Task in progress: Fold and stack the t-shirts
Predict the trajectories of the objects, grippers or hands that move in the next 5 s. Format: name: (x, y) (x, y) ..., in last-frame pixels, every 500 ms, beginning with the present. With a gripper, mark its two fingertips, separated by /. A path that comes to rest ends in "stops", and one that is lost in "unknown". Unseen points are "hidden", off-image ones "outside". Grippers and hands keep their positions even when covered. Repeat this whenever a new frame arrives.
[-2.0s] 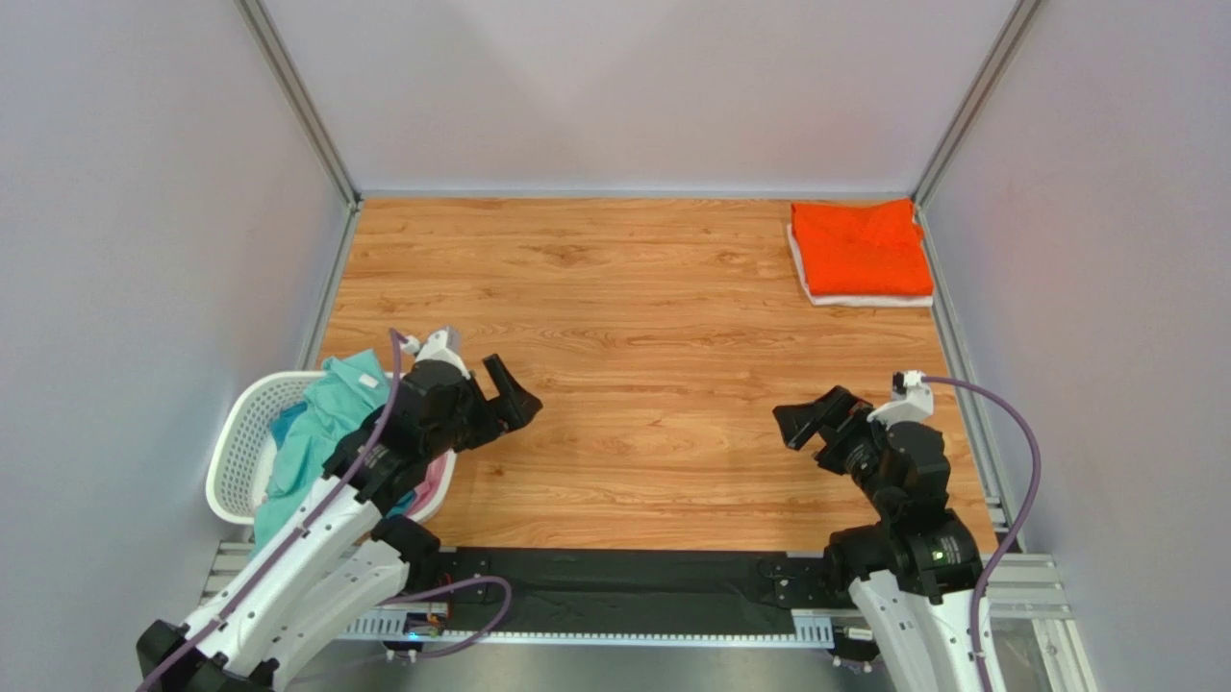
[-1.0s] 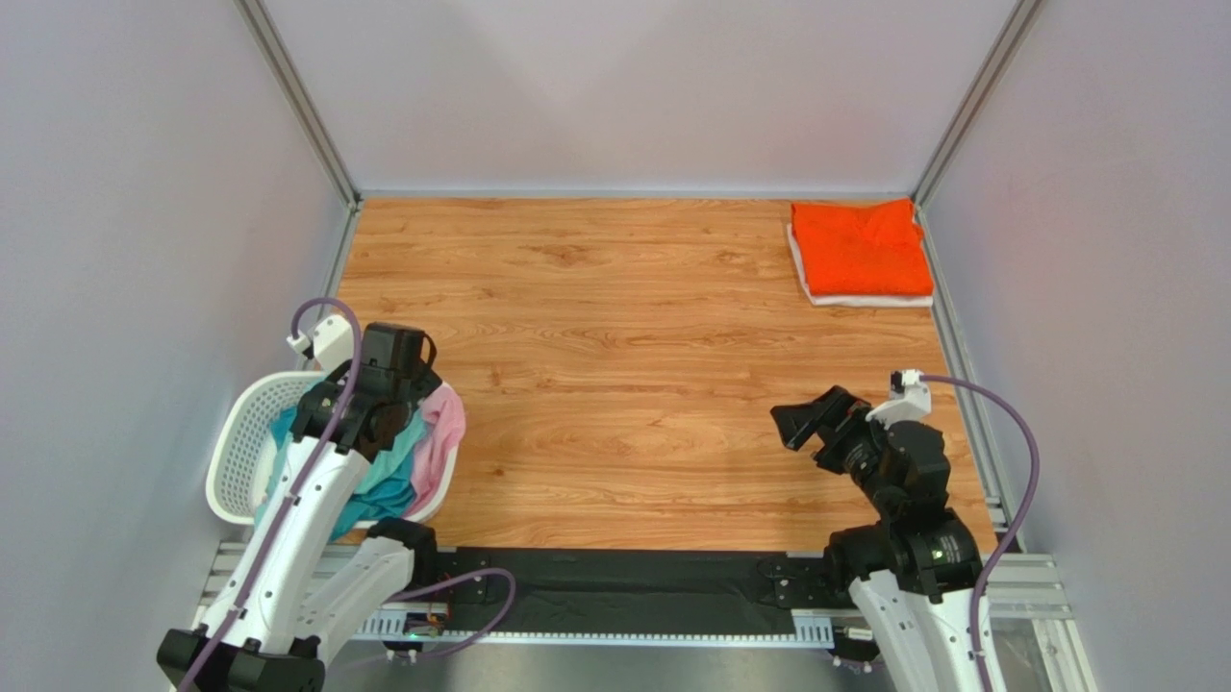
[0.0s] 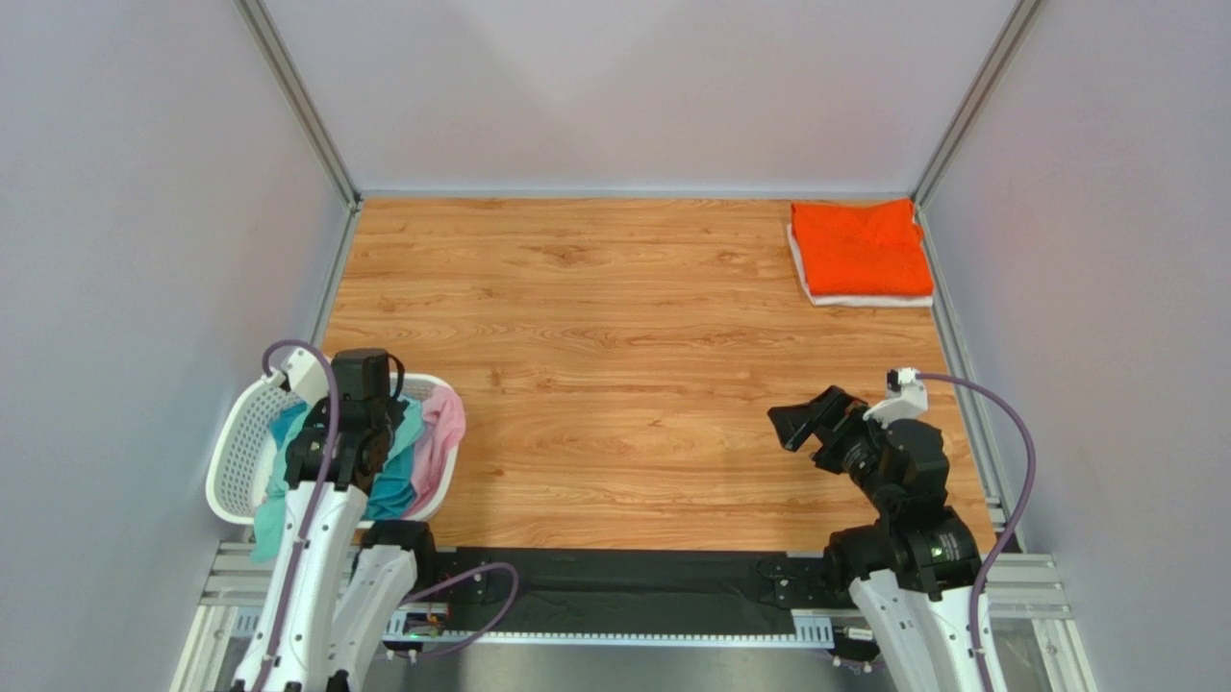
mint green t-shirt: (327, 454) (384, 423) (481, 407) (587, 408) (621, 441) (619, 452) (617, 452) (608, 433) (588, 365) (596, 353) (608, 299)
robot's left gripper: (379, 410)/(379, 410) (433, 337)/(433, 337) (543, 285)/(543, 285) (676, 298)/(676, 298) (577, 365)/(577, 365) (531, 417)/(531, 417) (528, 419)/(528, 419) (523, 419)/(523, 419) (502, 304)/(502, 304) (480, 274)/(480, 274) (529, 161)/(529, 161)
robot's right gripper: (772, 410)/(814, 426) (772, 409)/(814, 425) (773, 409)/(816, 425) (777, 406)/(820, 424) (776, 407)/(819, 425) (724, 436)/(774, 442) (695, 422)/(743, 421) (692, 413)/(692, 413) (744, 291)/(744, 291) (802, 276)/(802, 276) (786, 175)/(786, 175)

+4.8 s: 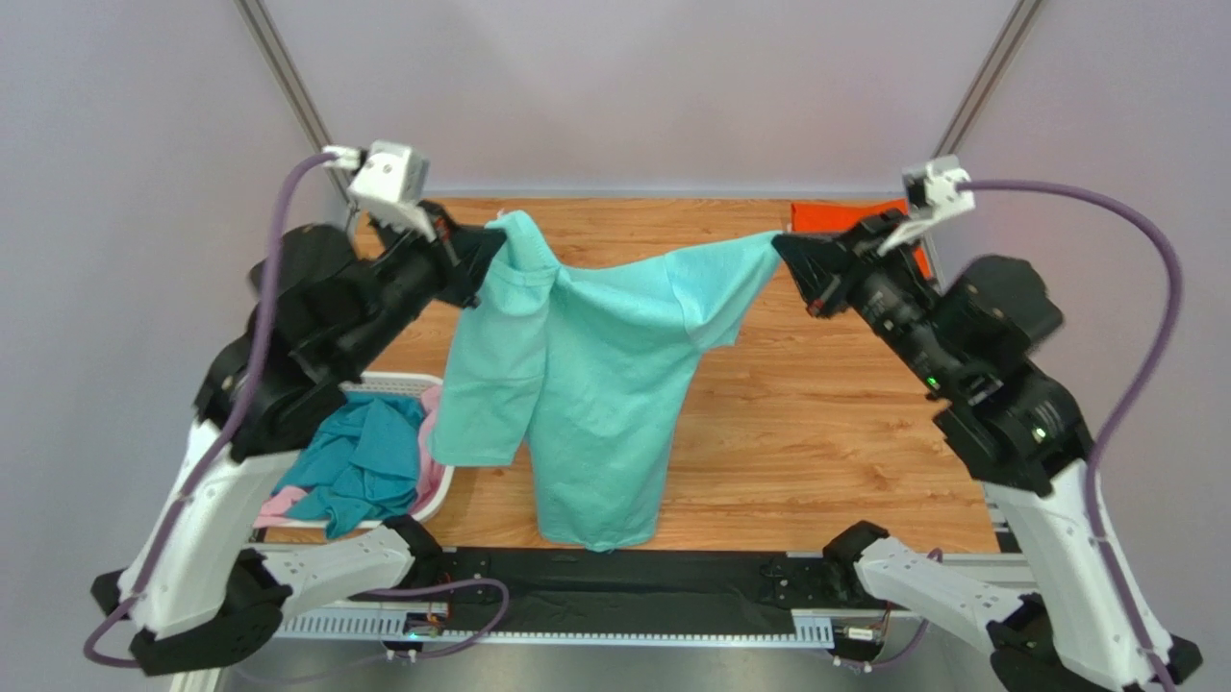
mint green t-shirt: (589, 365) (632, 219) (623, 298) (619, 333) (616, 333) (616, 337) (615, 360) (614, 379) (614, 379) (620, 364) (653, 344)
robot's left gripper: (506, 228)/(506, 228) (542, 114)/(542, 114) (548, 400)/(585, 411) (533, 405)/(579, 406) (523, 364)/(574, 356) (544, 409)/(592, 399) (669, 489)/(714, 491) (615, 430)/(667, 433) (494, 420)/(546, 405) (493, 429)/(545, 414) (502, 434)/(554, 421)
robot's right gripper: (780, 232)/(780, 232) (808, 124)/(808, 124) (786, 389)/(806, 394) (772, 394)/(824, 413) (685, 409)/(737, 415) (671, 388)/(721, 398) (677, 317)/(722, 326) (717, 313)/(767, 320) (627, 495)/(678, 477) (625, 463)/(677, 457) (720, 376)/(768, 391)

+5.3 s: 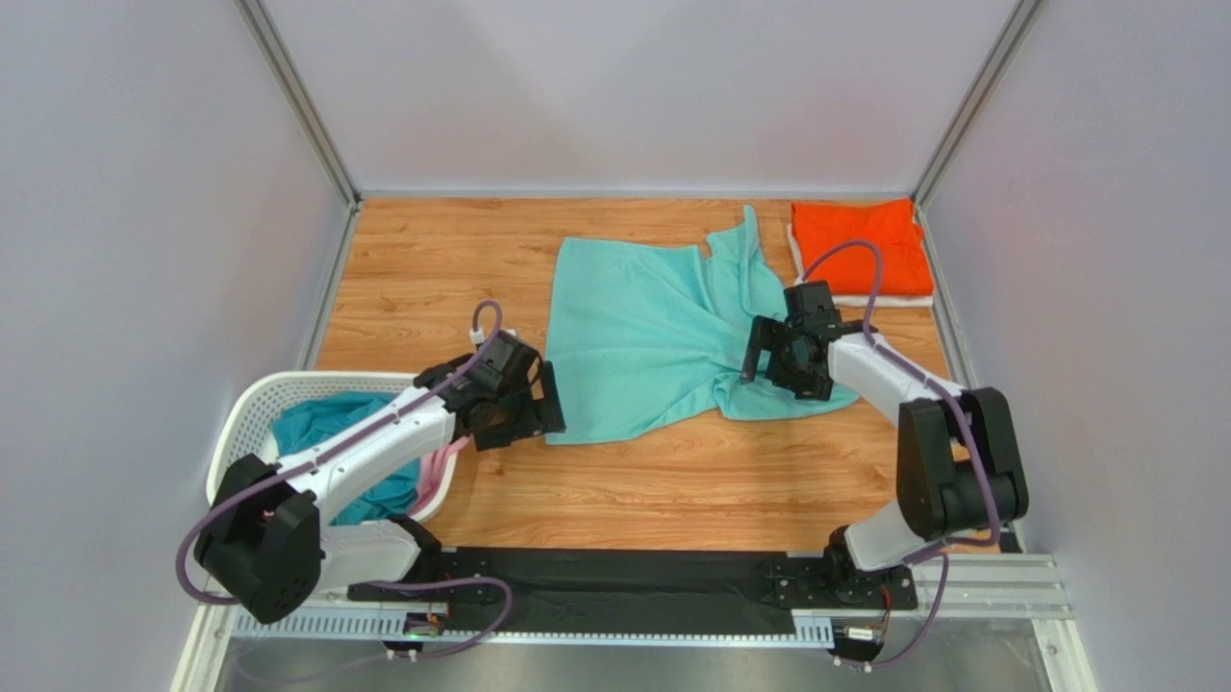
mint green t-shirt: (677, 336) (677, 336) (677, 336) (677, 336) (677, 336) (675, 324) (681, 327) (678, 378) (665, 421) (678, 433) (679, 429)
robot's left gripper: (510, 441)/(561, 427) (521, 449)/(567, 434) (555, 442)/(572, 436) (562, 435)/(562, 435) (542, 441)/(542, 441) (529, 425)/(529, 425) (483, 277)/(483, 277) (385, 253)/(385, 253) (477, 249)/(514, 236) (474, 302)/(526, 286) (534, 338)/(584, 328)
robot's right gripper: (744, 379)/(795, 393) (757, 396)/(810, 409) (753, 409)/(806, 422) (720, 429)/(772, 427) (730, 411)/(743, 410) (779, 416)/(779, 416) (872, 303)/(872, 303) (973, 284)/(973, 284) (759, 262)/(792, 260) (734, 301)/(788, 303) (729, 350)/(781, 359)

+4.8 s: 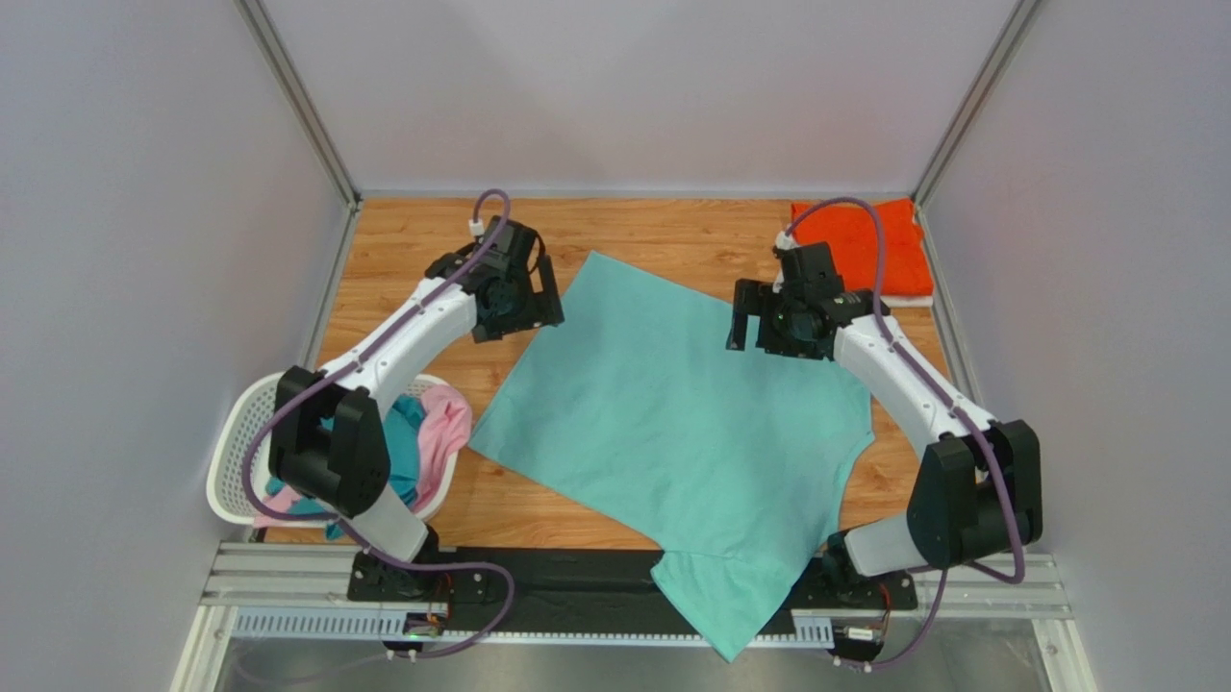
mint green t-shirt: (679, 429) (679, 429) (655, 412) (640, 397) (640, 391) (648, 374) (655, 350) (658, 336) stops
robot's left gripper: (502, 334)/(554, 321) (560, 348)/(608, 339) (508, 371)/(555, 356) (478, 375)/(526, 359) (481, 357)/(530, 339) (502, 377)/(549, 362) (525, 323)/(569, 308) (504, 322)/(554, 306) (503, 440)/(553, 421) (491, 438)/(528, 411) (492, 423)/(516, 401)
robot's right gripper: (730, 343)/(783, 350) (724, 360)/(774, 371) (678, 334)/(726, 340) (642, 305)/(688, 307) (689, 334)/(741, 336) (706, 339)/(755, 344) (720, 301)/(767, 311) (719, 303)/(770, 312) (737, 377)/(790, 388) stops

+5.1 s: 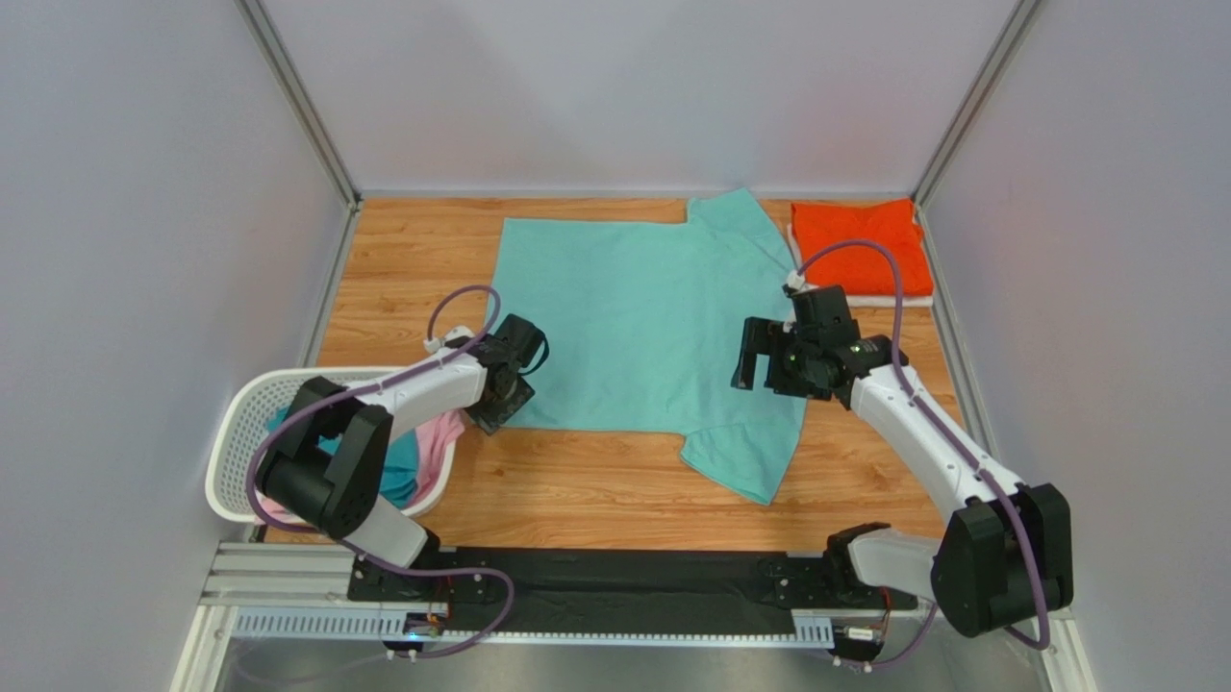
mint green t-shirt: (658, 336) (652, 339) (650, 343) (650, 346) (650, 346) (650, 345) (650, 336) (650, 311) stops
robot's left gripper: (492, 423)/(514, 402) (501, 415)/(506, 410) (505, 418)/(505, 418) (506, 421)/(506, 421) (507, 421)/(507, 421) (507, 421)/(507, 421) (509, 408)/(509, 408) (512, 359)/(512, 359) (512, 334)/(512, 334) (481, 321)/(522, 294) (511, 340)/(552, 313)
robot's right gripper: (735, 381)/(788, 389) (738, 383)/(790, 392) (724, 438)/(780, 437) (719, 515)/(776, 508) (721, 503)/(776, 498) (737, 492)/(753, 491) (748, 448)/(748, 448) (756, 358)/(756, 358) (748, 312)/(748, 312) (720, 282)/(770, 285) (711, 323)/(761, 329)

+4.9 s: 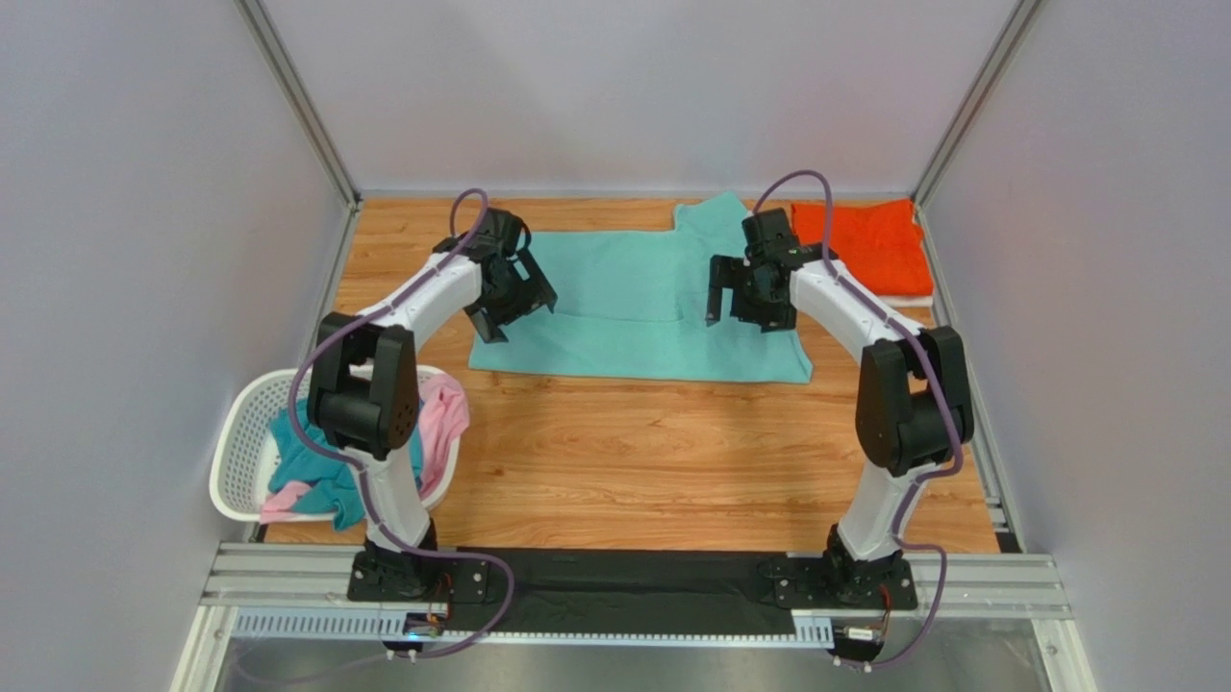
mint green t-shirt: (646, 302) (647, 316) (653, 362) (655, 376) (656, 379) (656, 379) (656, 379) (656, 379) (654, 383) (653, 393) (652, 407)
robot's left gripper: (508, 338)/(550, 311) (517, 369)/(559, 343) (507, 435)/(552, 411) (489, 392)/(538, 367) (480, 285)/(523, 261) (474, 306)/(502, 291) (494, 308)/(494, 308) (498, 309)/(498, 309) (501, 321)/(501, 321) (492, 341)/(492, 341) (482, 363)/(482, 363)
robot's right gripper: (713, 321)/(763, 328) (713, 359)/(763, 366) (723, 412)/(774, 424) (730, 355)/(784, 367) (723, 278)/(776, 290) (731, 257)/(779, 268) (721, 242)/(768, 250) (725, 252)/(744, 255) (736, 271)/(736, 271) (758, 310)/(758, 310) (788, 353)/(788, 353)

